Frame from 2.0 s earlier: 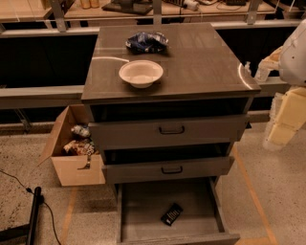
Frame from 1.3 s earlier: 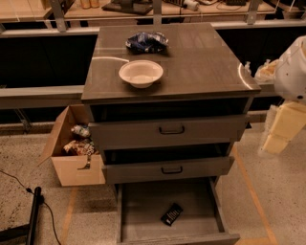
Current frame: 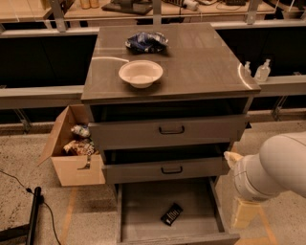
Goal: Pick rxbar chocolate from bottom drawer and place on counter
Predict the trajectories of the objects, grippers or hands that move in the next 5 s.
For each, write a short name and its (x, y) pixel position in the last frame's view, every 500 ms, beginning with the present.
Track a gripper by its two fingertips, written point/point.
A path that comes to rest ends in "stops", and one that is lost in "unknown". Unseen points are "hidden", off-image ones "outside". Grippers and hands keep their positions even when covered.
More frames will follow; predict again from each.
robot gripper: (225, 153)/(234, 226) (222, 156)/(229, 229) (215, 169)/(215, 238) (205, 180)/(201, 242) (192, 189)/(189, 243) (191, 193)/(189, 243) (191, 192)/(188, 243) (192, 188)/(191, 239) (194, 182)/(195, 230) (192, 181)/(196, 226) (189, 181)/(195, 224)

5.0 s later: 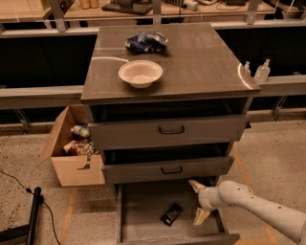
robot gripper: (189, 181)/(195, 224) (186, 182)/(194, 223) (183, 182)/(194, 223) (181, 183)/(193, 222) (179, 183)/(192, 222) (176, 184)/(191, 221) (174, 184)/(189, 221) (172, 186)/(187, 223) (170, 188)/(186, 224) (169, 189)/(185, 226) (167, 192)/(185, 227)

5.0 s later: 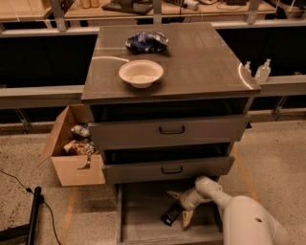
black rxbar chocolate bar: (172, 214) (172, 214) (172, 214) (172, 214) (172, 214) (171, 216) (171, 215) (177, 214) (185, 211) (192, 206) (194, 204)
robot gripper: (167, 192)/(185, 227) (166, 193)/(184, 229) (166, 194)/(184, 230) (165, 197)/(183, 229) (167, 205)/(181, 228) (168, 209)/(178, 225) (168, 209)/(175, 220) (175, 206)/(181, 219) (184, 202)/(188, 216) (191, 198)/(194, 212) (193, 197)/(196, 211)

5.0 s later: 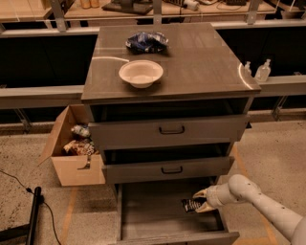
black rxbar chocolate bar: (194, 204) (201, 201) (210, 196) (219, 182) (225, 170) (229, 155) (234, 133) (241, 110) (237, 93) (228, 79) (219, 65)
robot gripper: (193, 197)/(196, 211) (200, 193)/(203, 208) (210, 187)/(213, 203) (218, 172)/(221, 190) (224, 160)/(226, 178) (229, 145)/(230, 164) (233, 122)/(235, 142) (240, 100)/(241, 120) (236, 83)/(237, 103) (228, 69)/(229, 89) (219, 55)/(220, 75)

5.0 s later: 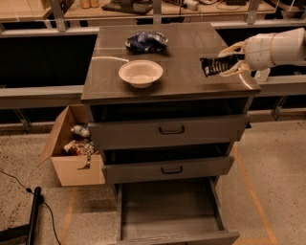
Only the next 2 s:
black rxbar chocolate bar: (219, 65) (210, 60) (207, 54) (205, 60) (203, 67)
robot gripper: (219, 55)/(220, 75) (210, 51)/(211, 70) (207, 44)/(207, 63) (212, 30)/(211, 71) (217, 16)/(215, 79)

